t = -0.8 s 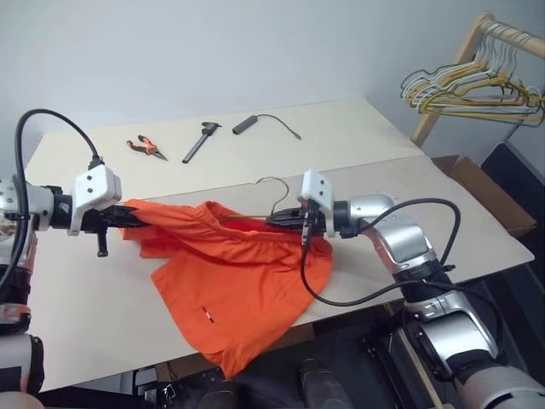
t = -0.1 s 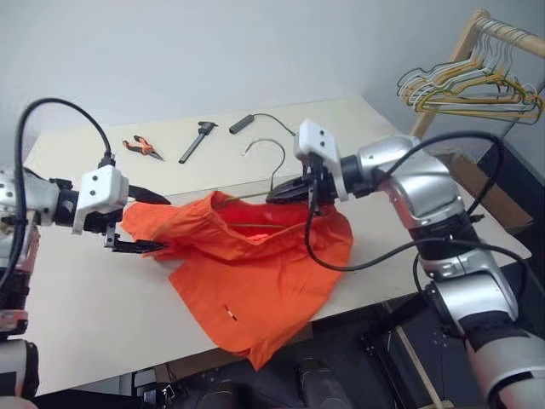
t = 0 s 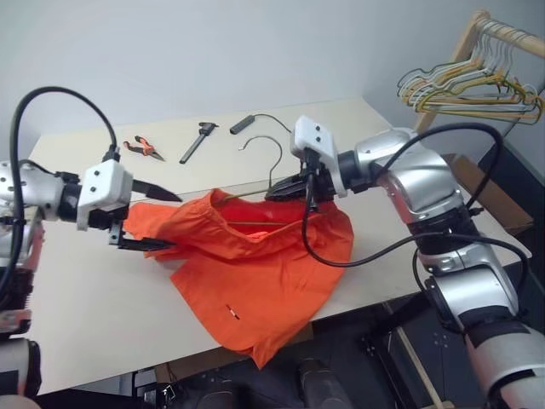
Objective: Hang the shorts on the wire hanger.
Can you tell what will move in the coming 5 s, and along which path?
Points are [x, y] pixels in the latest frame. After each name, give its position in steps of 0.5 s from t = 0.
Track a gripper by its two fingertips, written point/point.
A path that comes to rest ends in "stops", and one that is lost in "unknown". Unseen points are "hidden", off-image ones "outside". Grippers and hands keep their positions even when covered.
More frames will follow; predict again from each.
orange shorts: [250, 263] [250, 263] [251, 263] [251, 261] [252, 261] [255, 262] [257, 263] [290, 261] [373, 244] [444, 224] [485, 215]
olive wire hanger: [269, 197] [266, 196] [265, 195] [264, 194] [264, 194] [268, 194] [280, 197] [349, 193] [461, 187] hidden hidden
left gripper: [182, 200]/[176, 245] [207, 210]/[204, 230] [221, 215]/[221, 219] [220, 213]/[220, 217] [221, 215]/[220, 219] [225, 216]/[224, 220] [230, 189]/[230, 210] [250, 125]/[264, 156] [272, 91]/[299, 117] [280, 83]/[310, 110] [281, 83]/[311, 111]
right gripper: [265, 194]/[264, 199] [262, 195]/[261, 199] [265, 189]/[263, 199] [296, 186]/[293, 211] [322, 204]/[319, 226] [307, 219]/[306, 223] [315, 229]/[313, 233] [359, 244]/[357, 248] [442, 244]/[441, 249] outside outside

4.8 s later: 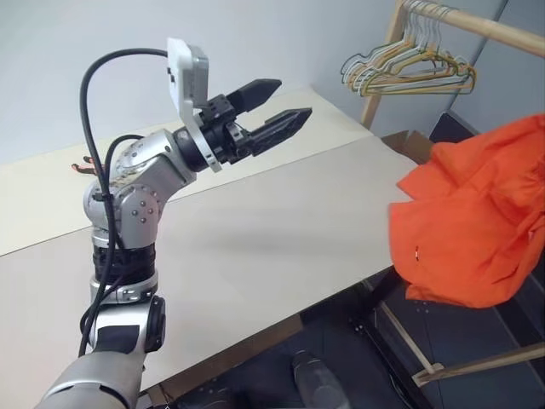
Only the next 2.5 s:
orange shorts: [484, 213] [487, 217] [491, 222] [498, 233] [518, 265] [535, 292]
left gripper: [282, 82]/[313, 109] [279, 86]/[309, 114] [275, 90]/[306, 118] [255, 111]/[286, 142] [225, 159]/[254, 194] [198, 199]/[227, 236]

